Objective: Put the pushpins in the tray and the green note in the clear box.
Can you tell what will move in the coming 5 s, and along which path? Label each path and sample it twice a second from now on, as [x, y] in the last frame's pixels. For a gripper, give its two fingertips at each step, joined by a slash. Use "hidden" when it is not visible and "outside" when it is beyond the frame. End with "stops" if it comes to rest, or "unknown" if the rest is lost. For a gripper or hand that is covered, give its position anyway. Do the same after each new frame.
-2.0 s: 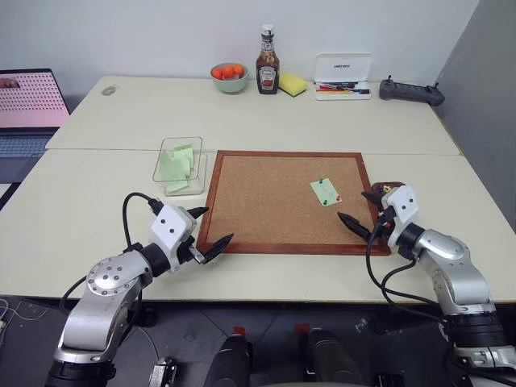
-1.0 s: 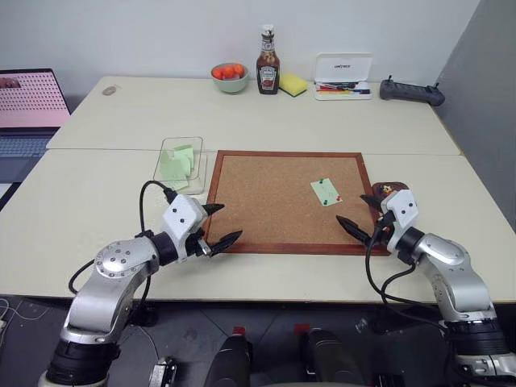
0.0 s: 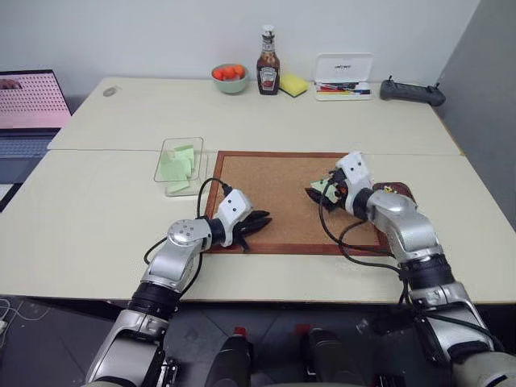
dark pushpin: [322, 182] [321, 181] [320, 179] [335, 178] [373, 181] hidden hidden hidden hidden hidden hidden
red pushpin: hidden hidden hidden hidden [338, 198] [337, 198] [338, 198] [338, 198] [343, 193] [351, 186] [358, 178]
right gripper: [305, 189]/[327, 173] [313, 183]/[324, 177] [317, 181]/[321, 177] [332, 179]/[336, 175] [371, 182]/[374, 178] [374, 194]/[380, 188] [355, 196]/[367, 188] [337, 199]/[353, 188] [338, 194]/[351, 186] [347, 186]/[355, 181] [356, 178]/[359, 176]

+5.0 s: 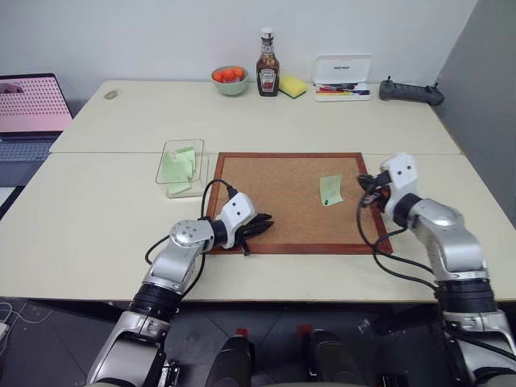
red pushpin: [358, 178] [382, 192] [387, 198] hidden [389, 198] [389, 198] [389, 198] hidden hidden hidden hidden
green pushpin: [327, 202] [325, 202] [324, 202] [326, 202] [325, 202] [325, 201] [325, 196] [327, 185] [371, 192] [383, 195] [384, 197]
right gripper: [356, 178]/[359, 176] [380, 192]/[389, 185] [385, 198]/[401, 184] [350, 203]/[364, 190] [317, 209]/[330, 197] [321, 204]/[326, 199] [323, 197]/[325, 195] [325, 185]/[327, 183] [370, 192]/[372, 190] [382, 196]/[385, 193] [381, 198]/[393, 187]

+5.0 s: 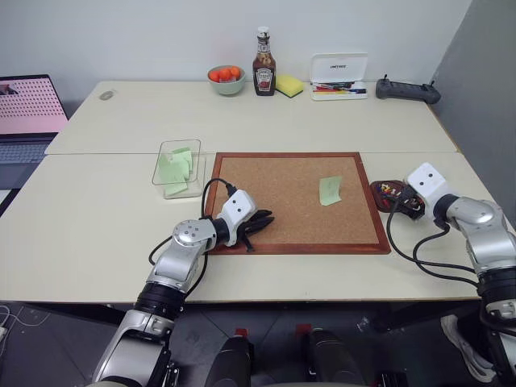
green paper note: [330, 191] [330, 191] [331, 190] [331, 190] [331, 190] [331, 190] [325, 182] [317, 172] [232, 164] [181, 160] [180, 164]
left gripper: [272, 211]/[274, 217] [268, 210]/[274, 218] [258, 183]/[277, 207] [283, 182]/[299, 204] [305, 180]/[319, 199] [328, 179]/[339, 193] [323, 175]/[329, 183] [314, 167]/[316, 169] [220, 156]/[236, 164] [165, 151]/[189, 160] [175, 134]/[197, 144]
right gripper: [381, 198]/[393, 187] [379, 190]/[401, 168] [360, 202]/[381, 180] [353, 207]/[375, 185] [347, 211]/[368, 189] [341, 214]/[362, 193] [339, 214]/[360, 192] [336, 214]/[357, 191] [293, 207]/[310, 181] [265, 199]/[279, 171] [274, 200]/[289, 172]

